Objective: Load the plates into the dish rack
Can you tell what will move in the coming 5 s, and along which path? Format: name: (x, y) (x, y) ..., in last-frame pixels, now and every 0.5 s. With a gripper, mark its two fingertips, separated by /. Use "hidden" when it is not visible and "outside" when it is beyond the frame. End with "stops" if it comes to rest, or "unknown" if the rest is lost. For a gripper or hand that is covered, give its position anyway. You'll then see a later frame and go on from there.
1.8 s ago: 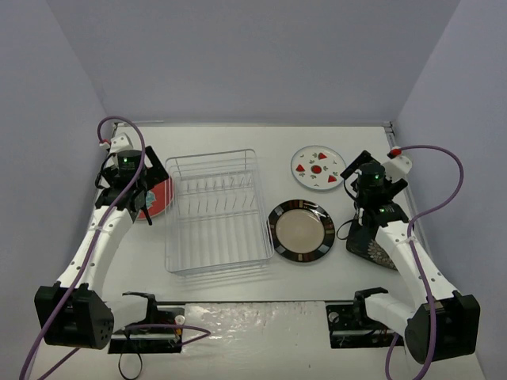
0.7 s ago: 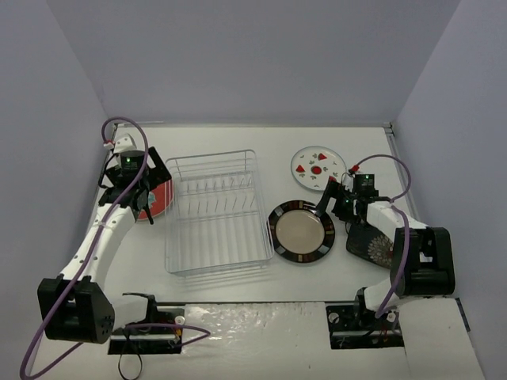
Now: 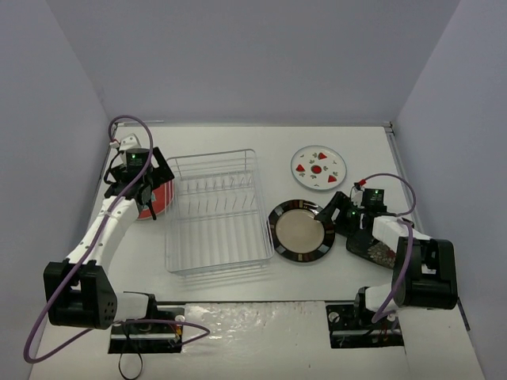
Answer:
beige plate with dark rim: (301, 230) (298, 231) (302, 227) (313, 216) (321, 196) (304, 173) (277, 161) (264, 162) (253, 168) (245, 173) (240, 177)
robot's right gripper: (315, 218)/(329, 228) (320, 225)/(326, 229) (322, 228)/(325, 230) (340, 208)/(342, 209) (347, 195)/(349, 196) (348, 164)/(349, 164) (301, 143)/(303, 143) (279, 144)/(281, 144) (264, 150)/(266, 150) (251, 155)/(254, 154) (243, 161)/(245, 160)

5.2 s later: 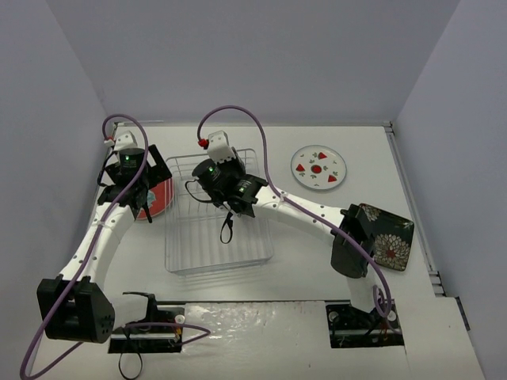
white watermelon plate: (318, 168) (318, 168) (318, 168) (318, 168) (318, 168) (318, 168) (318, 168) (318, 166) (327, 157) (329, 137) (292, 94)
robot's left gripper: (135, 181)/(162, 169) (135, 182)/(162, 169) (135, 184)/(163, 171) (124, 187)/(150, 171) (109, 209)/(126, 186) (113, 207)/(130, 184) (112, 204)/(129, 181) (112, 205)/(129, 182) (113, 205)/(130, 182) (114, 203)/(131, 180) (117, 201)/(134, 178)
robot's right gripper: (239, 166)/(241, 165) (231, 169)/(249, 165) (218, 166)/(248, 157) (303, 129)/(332, 135) (339, 146)/(362, 160) (332, 171)/(350, 187) (334, 171)/(342, 180) (337, 177)/(338, 178) (355, 158)/(357, 159) (354, 138)/(356, 140) (318, 91)/(321, 92)

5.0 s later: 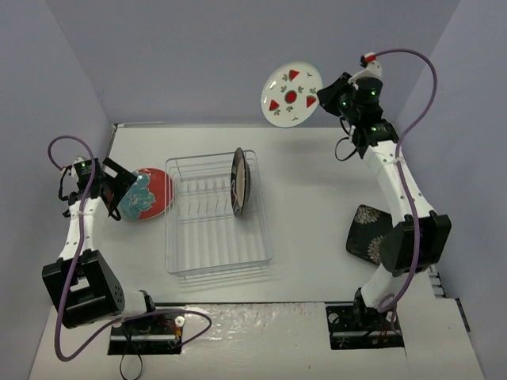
white watermelon plate: (292, 94) (226, 105) (210, 128) (208, 149) (212, 151) (219, 155) (220, 166) (224, 173) (228, 181) (231, 185) (231, 185)
robot's right gripper: (318, 91)/(320, 92) (247, 97)/(250, 97) (226, 117)/(229, 116) (217, 134)/(220, 133) (224, 126)/(226, 125) (226, 134)/(228, 133) (226, 143)/(227, 142) (225, 151)/(227, 150) (226, 160)/(229, 158) (212, 159)/(236, 145) (314, 119)/(348, 125)

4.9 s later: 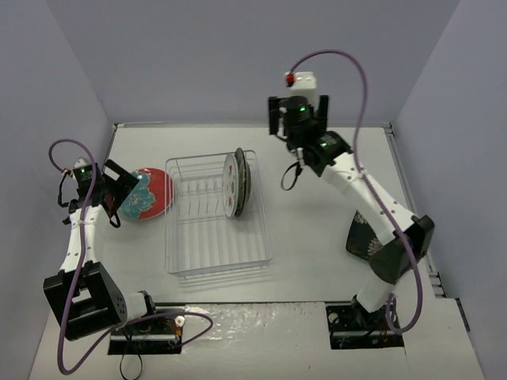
black square floral plate: (380, 237) (380, 237) (380, 237) (380, 237) (382, 239) (365, 219) (341, 172) (304, 141) (234, 137) (222, 155) (222, 173)
robot's right gripper: (277, 119)/(311, 117) (345, 158)/(375, 169) (347, 206)/(372, 210) (356, 216)/(370, 219) (361, 219)/(364, 219) (342, 197)/(344, 197) (321, 156)/(324, 156) (282, 138)/(283, 135) (227, 154)/(225, 151) (221, 184)/(219, 182) (235, 198)/(232, 197)

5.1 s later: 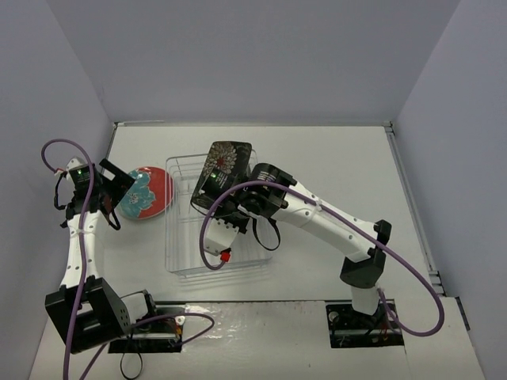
black square floral plate: (223, 175) (220, 181) (221, 175) (209, 165) (204, 162) (203, 163) (198, 163) (191, 165) (190, 166) (192, 169) (195, 180)
robot's left gripper: (112, 203)/(130, 180) (112, 203)/(130, 180) (114, 204)/(132, 181) (153, 175)/(172, 161) (171, 163)/(185, 154) (182, 155)/(183, 154) (172, 153)/(173, 152) (164, 151)/(166, 150) (167, 148)/(168, 148) (183, 147)/(184, 148) (192, 155)/(192, 157)
robot's right gripper: (235, 198)/(232, 196) (235, 198)/(232, 197) (232, 190)/(229, 189) (230, 184)/(227, 182) (228, 177)/(225, 175) (228, 180)/(226, 178) (231, 181)/(226, 175) (222, 179)/(219, 156) (219, 165)/(228, 131) (227, 154)/(240, 121) (219, 161)/(227, 129)

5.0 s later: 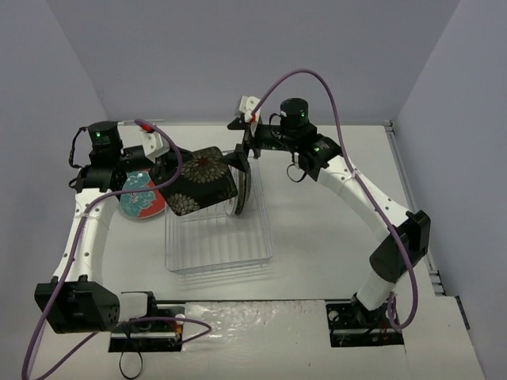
black square floral plate: (195, 180) (195, 184) (201, 182) (209, 165) (205, 164) (215, 163) (215, 161) (216, 167) (219, 171) (221, 175) (222, 176)
robot's left gripper: (192, 155)/(192, 157) (194, 162)/(195, 164) (195, 141)/(203, 168) (168, 108)/(194, 133) (99, 149)/(130, 131) (94, 178)/(122, 157) (93, 183)/(120, 162) (92, 189)/(118, 167) (93, 195)/(117, 173) (92, 204)/(113, 180) (93, 213)/(113, 189)
robot's right gripper: (219, 161)/(227, 129) (204, 173)/(207, 152) (204, 167)/(205, 163) (216, 153)/(218, 149) (203, 154)/(206, 151) (215, 153)/(218, 152) (216, 152)/(220, 151) (217, 157)/(221, 156) (220, 167)/(224, 166) (204, 173)/(232, 169) (195, 147)/(229, 138)

